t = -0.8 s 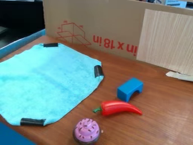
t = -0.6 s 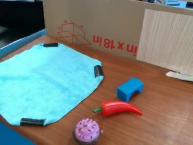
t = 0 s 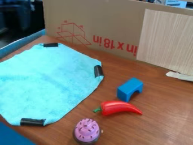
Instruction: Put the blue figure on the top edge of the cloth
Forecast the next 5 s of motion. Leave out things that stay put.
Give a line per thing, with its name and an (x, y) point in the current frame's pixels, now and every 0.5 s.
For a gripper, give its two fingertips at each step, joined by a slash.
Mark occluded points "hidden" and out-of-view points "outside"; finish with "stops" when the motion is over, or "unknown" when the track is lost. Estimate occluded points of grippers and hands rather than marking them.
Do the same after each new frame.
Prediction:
blue arch block: (130, 89) (130, 89) (130, 89) (130, 89) (130, 89) (130, 89) (128, 89) (112, 69) (90, 51) (71, 36) (59, 25)
black robot gripper: (8, 27)/(26, 28) (51, 54)/(71, 59) (83, 72)/(105, 77) (101, 82)/(123, 91) (113, 83)/(134, 92) (122, 84)/(143, 94) (120, 90)/(135, 97) (105, 70)/(120, 74) (84, 54)/(100, 54) (65, 41)/(80, 36) (54, 32)/(64, 24)

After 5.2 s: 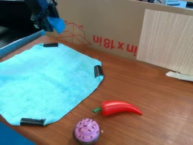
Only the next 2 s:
blue arch block: (54, 24) (45, 29) (41, 44) (41, 49) (41, 50)
black robot gripper: (50, 31)/(57, 23) (43, 36)/(47, 27) (40, 50)/(43, 42) (39, 52)/(42, 44) (38, 53)/(43, 44)

